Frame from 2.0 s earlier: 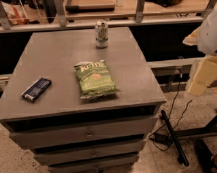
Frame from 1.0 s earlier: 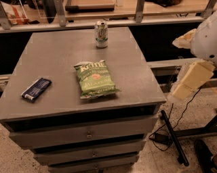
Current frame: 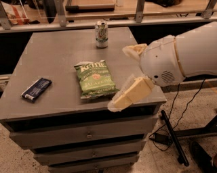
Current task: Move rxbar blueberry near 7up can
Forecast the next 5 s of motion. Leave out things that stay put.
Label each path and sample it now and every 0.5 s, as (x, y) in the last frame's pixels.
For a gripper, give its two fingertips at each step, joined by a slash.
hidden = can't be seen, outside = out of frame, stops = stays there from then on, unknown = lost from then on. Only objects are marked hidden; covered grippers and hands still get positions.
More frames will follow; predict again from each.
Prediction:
robot gripper: (111, 108)/(124, 50) (104, 111)/(117, 53) (86, 116)/(97, 59) (72, 120)/(87, 66) (60, 119)/(80, 68) (48, 115)/(74, 69) (38, 113)/(69, 71) (31, 111)/(63, 71) (27, 109)/(59, 71) (25, 107)/(58, 69) (23, 105)/(56, 69)

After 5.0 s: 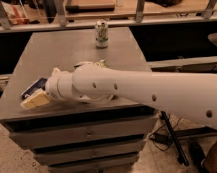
dark blue RXBAR blueberry bar: (37, 90) (35, 89) (34, 89) (40, 81) (52, 64) (76, 55) (97, 52) (102, 46) (105, 43) (107, 41) (110, 40)
robot gripper: (23, 105)/(56, 69) (26, 98)/(46, 75) (26, 96)/(42, 78) (33, 87)/(48, 70) (44, 71)/(60, 54) (68, 62)/(84, 47) (89, 57)/(105, 45) (95, 51)/(111, 39) (98, 47)/(113, 36) (101, 44)/(116, 35) (103, 43)/(118, 34)

